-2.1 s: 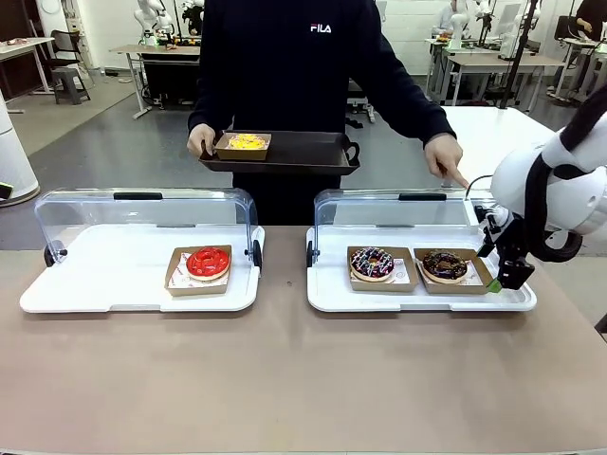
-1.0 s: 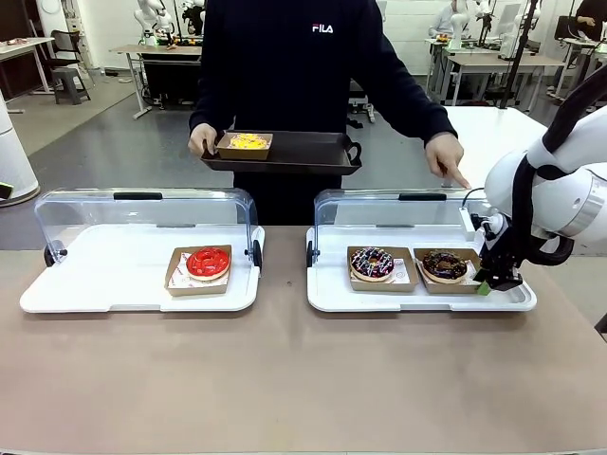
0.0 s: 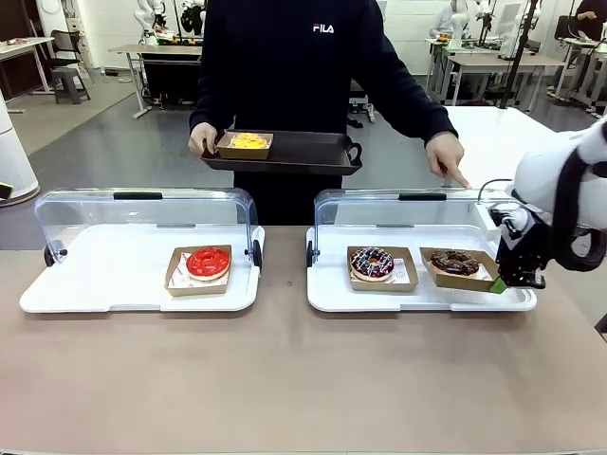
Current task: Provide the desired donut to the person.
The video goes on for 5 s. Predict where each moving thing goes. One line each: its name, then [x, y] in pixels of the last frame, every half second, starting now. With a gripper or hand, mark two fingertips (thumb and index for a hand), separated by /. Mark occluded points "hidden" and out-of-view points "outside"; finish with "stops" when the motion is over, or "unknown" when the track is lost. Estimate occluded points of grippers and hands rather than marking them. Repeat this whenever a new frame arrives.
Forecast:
chocolate sprinkle donut in cardboard box: [461, 268] [475, 253] [481, 241] [483, 231] [483, 228] [483, 228] [483, 228] [483, 228] [461, 210] [389, 168] [334, 147]
dark serving tray with handles: [282, 153] [281, 153] [280, 155] [278, 157] [277, 154] [273, 174] stops
yellow donut in cardboard box: [246, 145] [244, 146] [243, 148] [242, 150] [240, 147] [230, 168] stops
hand on the left: [211, 152]/[202, 155] [211, 152]/[201, 156] [210, 154]/[200, 158] [208, 157]/[199, 161] [201, 145]/[194, 157] [183, 163]/[176, 178] stops
hand on the right: [442, 176]/[469, 188] [438, 172]/[466, 186] [409, 164]/[430, 178] [363, 154]/[371, 166] [355, 147]/[359, 160] [368, 166]/[374, 181] stops
robot's right gripper: [492, 291]/[493, 291] [516, 287]/[516, 288] [533, 253]/[533, 254] [533, 257]/[534, 258] [533, 257]/[533, 258] [533, 257]/[533, 258] [533, 257]/[533, 258] [533, 257]/[533, 258] [524, 249]/[525, 250] [406, 170]/[406, 171] [361, 167]/[361, 168]

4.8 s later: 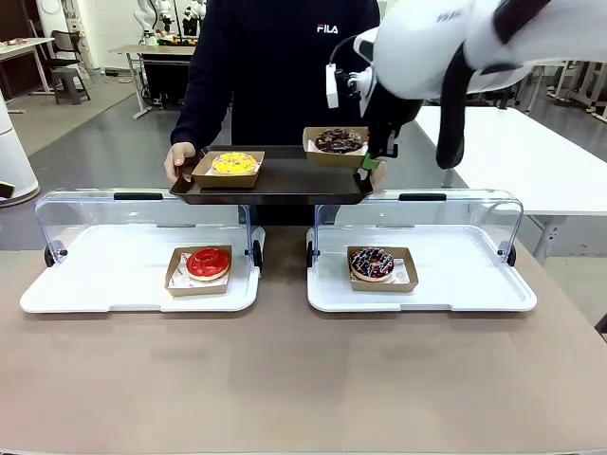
chocolate sprinkle donut in cardboard box: [339, 146] [328, 148] [317, 151] [318, 159] [320, 168] [320, 168] [320, 165] [333, 153] [355, 137] [391, 118] [424, 115]
dark serving tray with handles: [273, 175] [273, 175] [273, 175] [273, 175] [273, 175] [273, 175] [274, 173] [292, 162] [323, 147] [376, 130] [423, 129]
yellow donut in cardboard box: [230, 169] [230, 169] [230, 169] [230, 169] [230, 169] [230, 169] [230, 166] [253, 157] [291, 145] [356, 133] [416, 135]
hand on the left: [179, 163]/[175, 180] [179, 163]/[175, 180] [179, 163]/[175, 180] [179, 163]/[175, 180] [179, 163]/[175, 180] [179, 163]/[175, 180] [181, 160]/[178, 177] [210, 153]/[211, 170] [256, 145]/[263, 163] [336, 138]/[341, 155] [413, 143]/[411, 156]
robot's right gripper: [369, 166]/[369, 166] [353, 170]/[353, 171] [344, 169]/[344, 170] [344, 174]/[344, 178] [346, 158]/[350, 184] [343, 154]/[347, 180] [342, 154]/[347, 183] [343, 153]/[348, 182] [342, 153]/[347, 182] [374, 129]/[378, 158] [467, 136]/[469, 169]

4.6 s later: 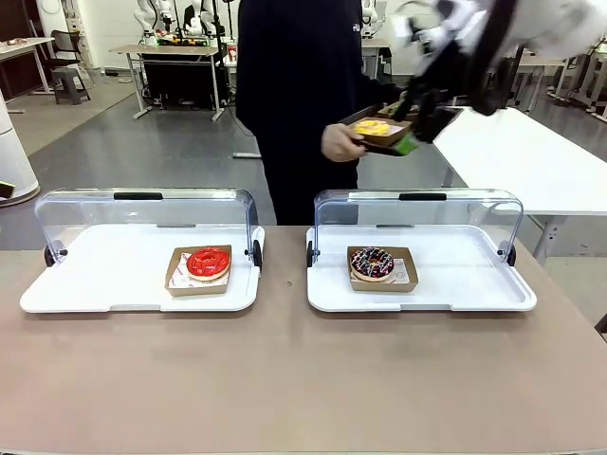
chocolate sprinkle donut in cardboard box: [403, 113] [429, 116] [454, 119] hidden hidden hidden [491, 155] stops
dark serving tray with handles: [394, 126] [430, 129] [467, 132] [494, 152] [502, 167] stops
yellow donut in cardboard box: [377, 131] [426, 136] [474, 140] [509, 161] [519, 176] stops
hand on the left: [362, 137]/[364, 153] [425, 145]/[423, 157] [488, 152]/[482, 161] [527, 170]/[519, 178] [541, 181]/[531, 190] [547, 180]/[534, 190] outside outside outside outside outside
robot's right gripper: [393, 122]/[398, 151] [476, 145]/[476, 179] [497, 169]/[494, 201] [519, 173]/[514, 203] [525, 175]/[518, 203] stops

